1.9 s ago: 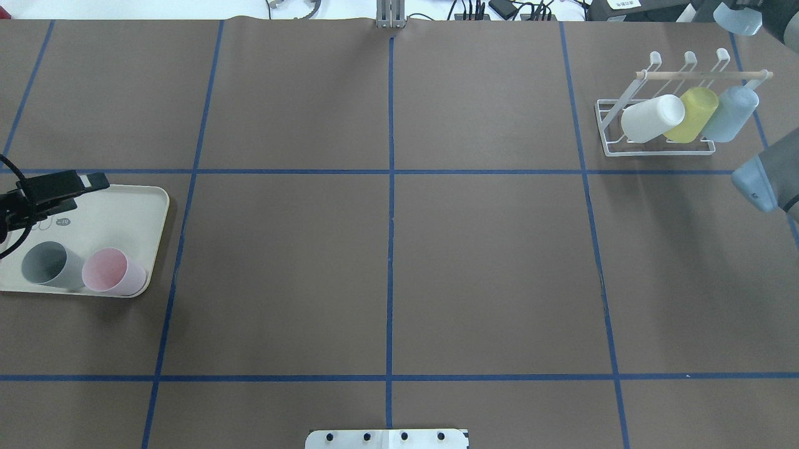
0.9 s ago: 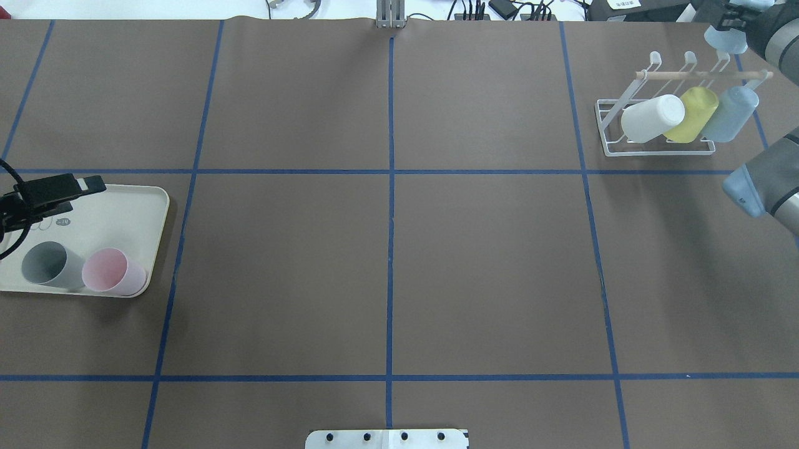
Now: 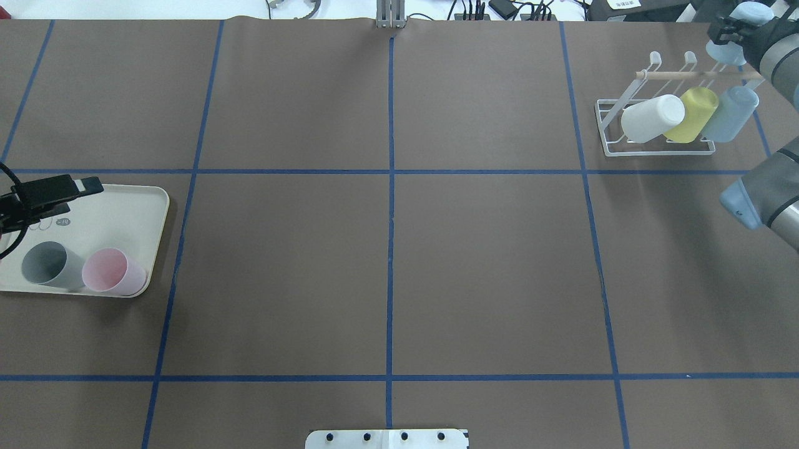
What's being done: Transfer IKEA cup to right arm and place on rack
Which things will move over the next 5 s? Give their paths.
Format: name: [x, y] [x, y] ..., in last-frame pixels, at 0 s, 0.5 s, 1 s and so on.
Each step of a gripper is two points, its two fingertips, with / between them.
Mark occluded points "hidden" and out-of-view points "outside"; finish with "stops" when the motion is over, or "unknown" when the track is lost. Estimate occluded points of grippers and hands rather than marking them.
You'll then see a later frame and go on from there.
light blue cup: [738, 35] [742, 38] [715, 68] [711, 69] stops
robot's left gripper: [68, 203]/[100, 185] [68, 203]/[100, 185] [68, 203]/[100, 185] [67, 205]/[99, 187] [49, 228]/[90, 219] [11, 265]/[55, 271] outside/[33, 263] outside/[42, 253] [2, 239]/[48, 253] [13, 249]/[55, 263] [36, 258]/[43, 260]
robot's right gripper: [719, 18]/[755, 19] [724, 21]/[760, 22] [720, 22]/[766, 24] [719, 13]/[769, 15] outside outside outside outside stops

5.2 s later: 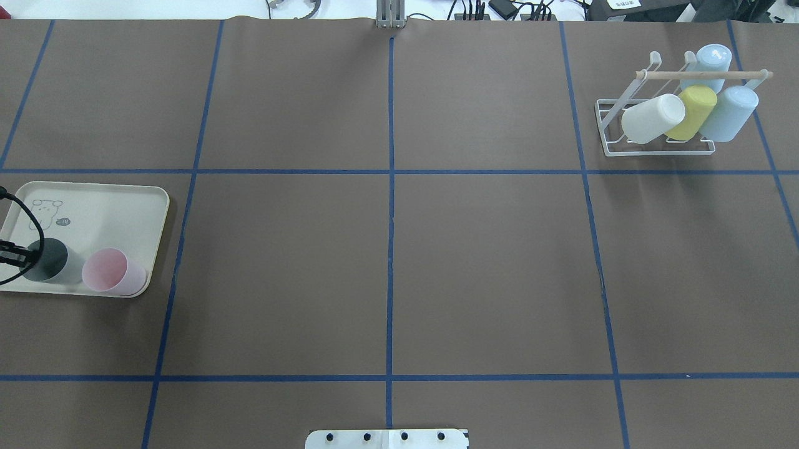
grey cup: [54, 262] [13, 189] [17, 110] [68, 56] [138, 29] [194, 17] [248, 7] [295, 0] [335, 18] [370, 50] [395, 66]
robot's left gripper: [32, 254]/[34, 254] outside outside [52, 66]/[53, 64] [127, 52]/[128, 50] [230, 44]/[229, 41] [261, 25]/[259, 22] [298, 22]/[297, 19] [336, 53]/[334, 51] [373, 92]/[372, 89] [395, 101]/[394, 98]
robot's right gripper: outside outside outside outside outside/[585, 22] outside/[516, 48] outside/[482, 53] outside/[454, 57] outside/[440, 62] [433, 14]/[434, 73] [426, 26]/[429, 82]

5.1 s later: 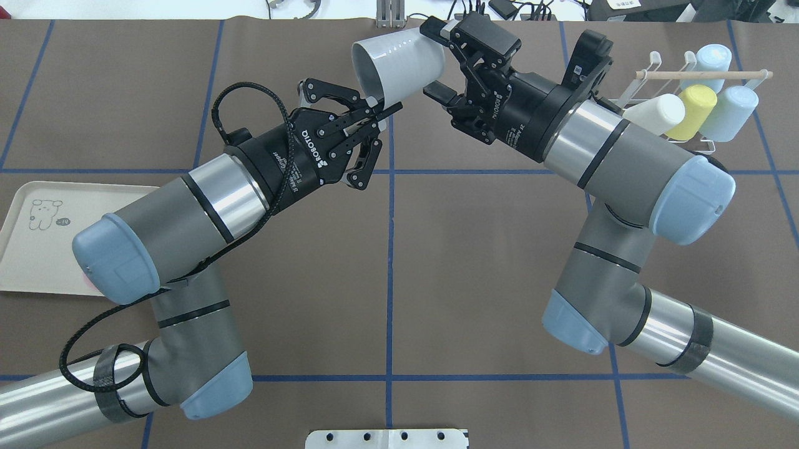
grey cup: [398, 67] [409, 76] [417, 80] [418, 82] [417, 82] [413, 79] [432, 50] [518, 11] [610, 1] [666, 2] [706, 6]
robot's left gripper: [397, 101]/[396, 99] [409, 109]/[408, 107] [418, 115]/[416, 112] [418, 116]/[417, 114] [419, 117]/[417, 111] [423, 139]/[404, 91] [421, 151]/[393, 80] [386, 150]/[361, 78] [311, 152]/[304, 83] [244, 153]/[263, 100] [178, 149]/[213, 111]
robot's right gripper: [426, 27]/[428, 83] [424, 30]/[426, 86] [422, 33]/[424, 88] [419, 36]/[422, 91] [416, 36]/[419, 87] [414, 38]/[416, 79] [435, 5]/[435, 49] outside outside outside outside

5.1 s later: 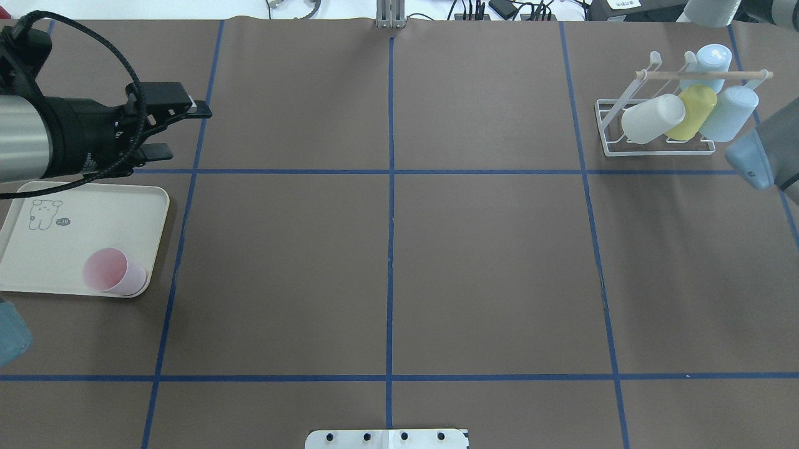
grey cup: [712, 6] [707, 21] [699, 36] [696, 42] [692, 46] [688, 51] [692, 52] [705, 48] [684, 68] stops
robot's left gripper: [171, 149]/[206, 112] [151, 149]/[188, 114] [146, 152]/[184, 118] [146, 153]/[184, 119] [144, 154]/[182, 119] [144, 154]/[181, 119] [145, 154]/[182, 119] [145, 153]/[182, 118] [143, 153]/[180, 117] [139, 158]/[177, 124] [99, 170]/[152, 149]
robot's right gripper: outside outside [680, 22]/[715, 20] [676, 31]/[710, 29] [668, 38]/[702, 35] [665, 42]/[698, 40] [677, 41]/[711, 38] [690, 37]/[725, 36] [689, 35]/[736, 33] [695, 17]/[743, 16] outside

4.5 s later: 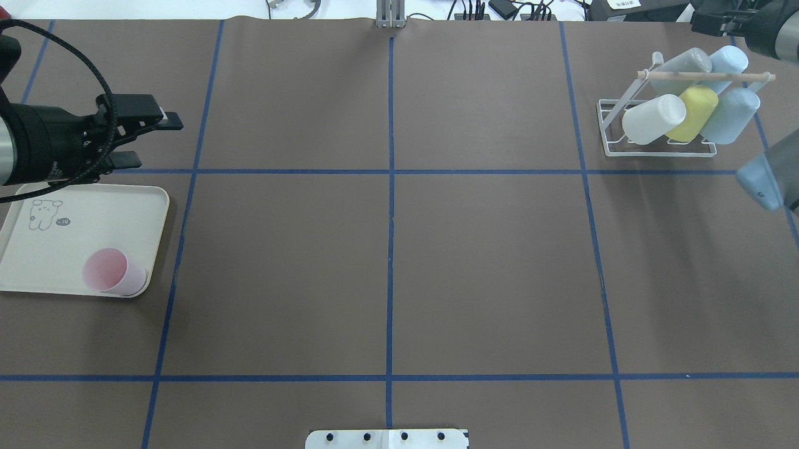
pink cup: [114, 272] [114, 272] [114, 272] [114, 272] [114, 272] [114, 272] [114, 272] [115, 272] [118, 272] [103, 260] [69, 201]
robot's left gripper: [139, 157]/[178, 123] [100, 169]/[153, 149] [62, 196]/[123, 195] [60, 235]/[116, 240] [61, 248]/[113, 256] [63, 250]/[113, 258] [62, 256]/[110, 264] [72, 268]/[117, 277] [86, 275]/[106, 279] [88, 271]/[90, 271] [38, 208]/[40, 208]
robot's right gripper: [695, 18]/[743, 17] outside outside outside/[667, 2] outside/[624, 24] outside/[607, 29] stops

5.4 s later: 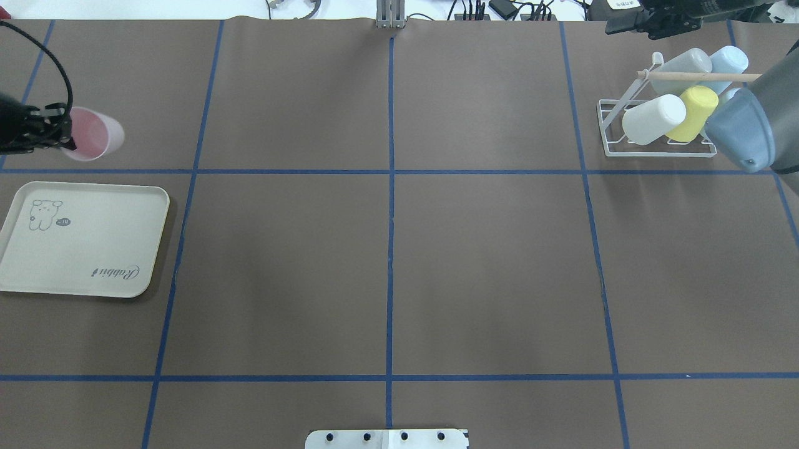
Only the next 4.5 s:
pink cup: [91, 133] [185, 94] [233, 56] [267, 50] [283, 74] [300, 84] [323, 95] [338, 103] [344, 105] [348, 106]
robot's left gripper: [71, 147]/[72, 146] [179, 113]/[180, 112] [235, 82]/[236, 80] [269, 81]/[269, 79] [292, 114]/[291, 112] [311, 117]/[310, 115] [335, 132]/[334, 131] [348, 137]/[347, 135] [355, 140]/[354, 138] [358, 140]/[357, 138]
robot's right gripper: outside/[604, 26] outside/[587, 25] outside/[535, 37] outside/[478, 52] [412, 12]/[432, 72] [391, 28]/[408, 87] [380, 37]/[398, 95] [373, 49]/[392, 106] [366, 60]/[386, 116] [361, 68]/[381, 123]

